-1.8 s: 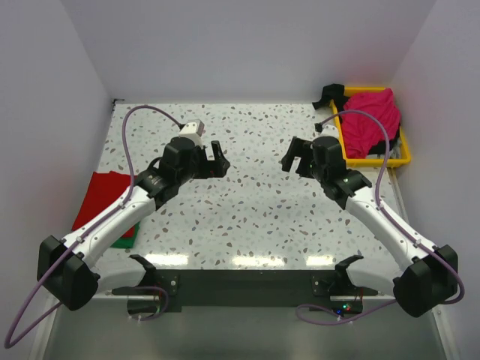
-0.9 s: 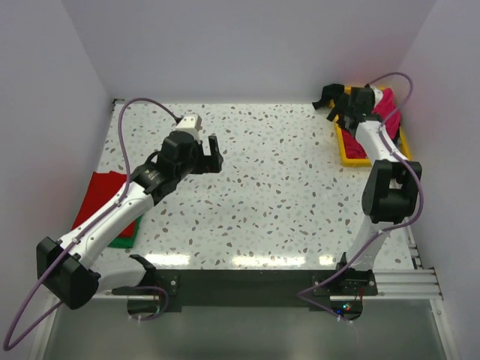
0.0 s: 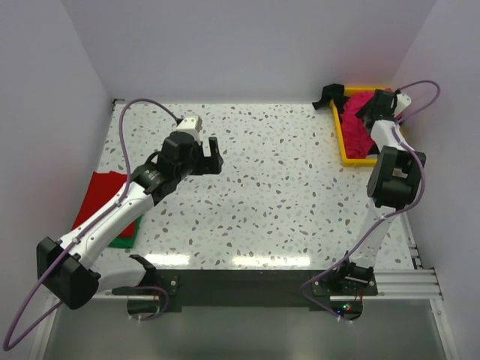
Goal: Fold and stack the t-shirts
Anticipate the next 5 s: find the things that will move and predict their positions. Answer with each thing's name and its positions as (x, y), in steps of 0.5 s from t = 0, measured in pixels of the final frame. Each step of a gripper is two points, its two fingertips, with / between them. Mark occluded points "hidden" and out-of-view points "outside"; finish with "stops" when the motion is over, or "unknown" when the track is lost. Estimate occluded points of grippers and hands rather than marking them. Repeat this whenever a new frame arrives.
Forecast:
pink t-shirt: (369, 121) (368, 121) (368, 120) (371, 114) (366, 101) (294, 126) (241, 152) (239, 152) (238, 152) (237, 152) (225, 155)
robot's left gripper: (196, 159)/(222, 160) (196, 160)/(222, 161) (196, 160)/(222, 161) (197, 160)/(223, 161) (195, 160)/(221, 161) (192, 159)/(219, 159) (198, 173)/(223, 170) (196, 175)/(214, 168) (207, 172)/(212, 169) (195, 154)/(195, 154) (162, 152)/(162, 152)
robot's right gripper: (365, 117)/(380, 132) (373, 123)/(375, 125) (379, 110)/(379, 110) (390, 88)/(390, 88) (403, 49)/(403, 49) (286, 68)/(288, 69) (260, 134)/(273, 138) (264, 163)/(272, 165) (263, 162)/(270, 165) (262, 169)/(269, 171) (257, 174)/(265, 176)

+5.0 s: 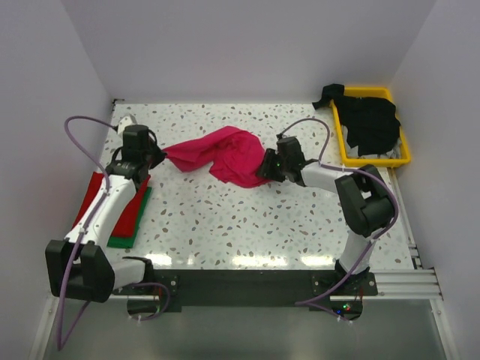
pink t-shirt: (225, 155) (221, 157) (224, 154) (228, 144) (217, 142) (210, 167) (218, 187) stops
robot's left gripper: (162, 152)/(162, 152) (153, 149)/(153, 149) (150, 130)/(150, 130) (129, 100)/(129, 100) (66, 76)/(66, 76) (116, 27)/(116, 27) (173, 114)/(187, 104) (156, 181)/(168, 169) (152, 224)/(159, 214) (157, 228)/(162, 220) (159, 218)/(159, 218)
robot's right gripper: (257, 174)/(265, 176) (252, 170)/(260, 172) (267, 160)/(267, 160) (318, 107)/(318, 107) (366, 112)/(366, 112) (314, 131)/(314, 131) (302, 137)/(316, 144) (301, 177)/(314, 183) (299, 184)/(311, 190) (298, 189)/(310, 195) (300, 195)/(311, 201)

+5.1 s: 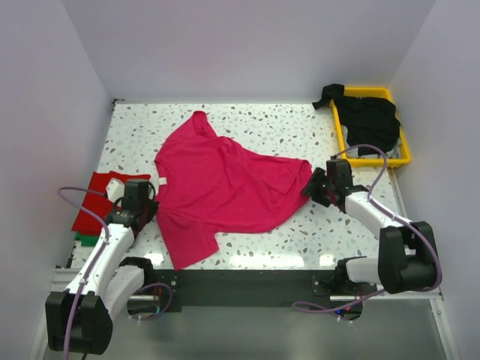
pink t-shirt: (221, 189) (218, 187) (217, 187) (217, 187) (223, 185) (223, 179) (223, 177) (222, 175) (221, 173) (221, 171) (214, 162)
robot's left gripper: (153, 207)/(153, 207) (144, 198)/(144, 198) (142, 195)/(142, 195) (145, 193)/(145, 193) (148, 193)/(148, 193) (147, 186)/(147, 186) (145, 182)/(145, 182) (146, 177)/(146, 177) (146, 177)/(146, 177) (145, 174)/(145, 174) (145, 168)/(145, 168)
robot's right gripper: (301, 192)/(312, 198) (282, 184)/(290, 185) (273, 192)/(282, 192) (278, 193)/(279, 193) (288, 145)/(289, 145) (284, 115)/(284, 115) (290, 123)/(300, 126) (299, 170)/(306, 173) (295, 178)/(300, 180) (300, 161)/(300, 161) (278, 137)/(288, 141)

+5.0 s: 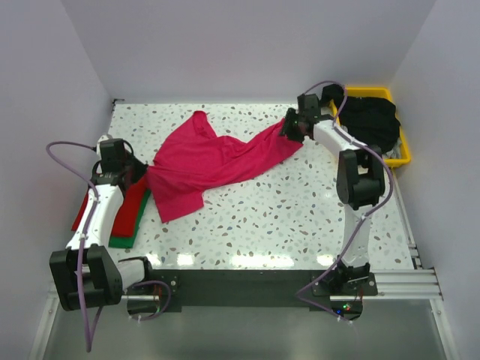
pink t-shirt: (215, 162) (213, 162) (213, 162) (213, 162) (214, 162) (214, 158) (220, 158) (220, 168) (224, 146) (233, 77) (235, 143)
robot's left gripper: (145, 168)/(145, 168) (145, 168)/(145, 168) (145, 168)/(145, 168) (144, 168)/(144, 168) (144, 168)/(144, 168) (141, 164)/(141, 164) (123, 139)/(123, 139) (88, 105)/(88, 105) (131, 61)/(131, 61) (126, 43)/(126, 43) (169, 171)/(169, 171)
robot's right gripper: (279, 134)/(287, 138) (287, 152)/(293, 155) (284, 155)/(291, 158) (288, 154)/(290, 155) (293, 152)/(293, 152) (305, 147)/(305, 147) (337, 130)/(337, 130) (378, 106)/(378, 106) (328, 76)/(328, 76) (347, 72)/(347, 72) (315, 174)/(315, 174)

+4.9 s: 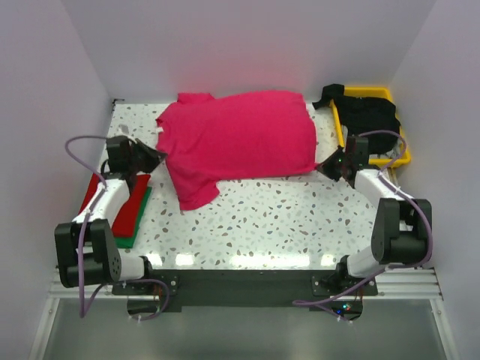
pink t-shirt: (235, 140) (234, 157) (235, 166) stops
robot's left gripper: (165, 154)/(165, 154) (164, 187)/(164, 187) (158, 204)/(159, 202) (154, 201)/(160, 192) (135, 161)/(143, 152) (125, 146)/(134, 137) (126, 148)/(135, 139) (127, 150)/(136, 141) (131, 164)/(140, 155) (132, 185)/(142, 175) (136, 202)/(146, 190)
robot's right gripper: (317, 167)/(317, 167) (317, 195)/(317, 195) (324, 203)/(325, 203) (290, 194)/(299, 195) (198, 217)/(202, 215) (170, 225)/(174, 222) (169, 226)/(175, 222) (172, 225)/(174, 223) (178, 232)/(178, 232) (185, 237)/(185, 237) (193, 231)/(193, 231)

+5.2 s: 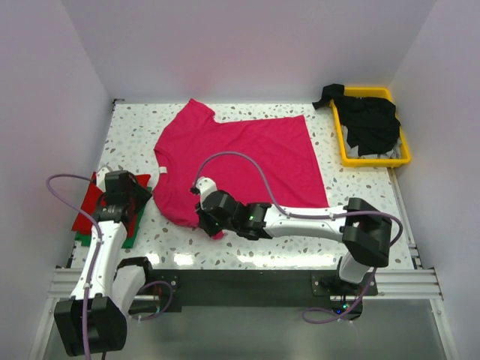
robot's left gripper: (137, 205)/(147, 194) (138, 207)/(148, 196) (140, 206)/(152, 193) (164, 215)/(175, 205) (164, 220)/(173, 212) (166, 218)/(176, 209) (180, 227)/(192, 219) (185, 255)/(199, 248) (191, 249)/(196, 246) (194, 236)/(194, 236) (194, 232)/(194, 232)
robot's right gripper: (199, 224)/(200, 224) (203, 221)/(203, 221) (193, 238)/(201, 232) (227, 224)/(234, 221) (222, 233)/(228, 231) (227, 233)/(227, 233) (231, 231)/(233, 230) (235, 223)/(242, 221) (265, 199)/(275, 199) (300, 202)/(310, 205) (322, 206)/(329, 210)

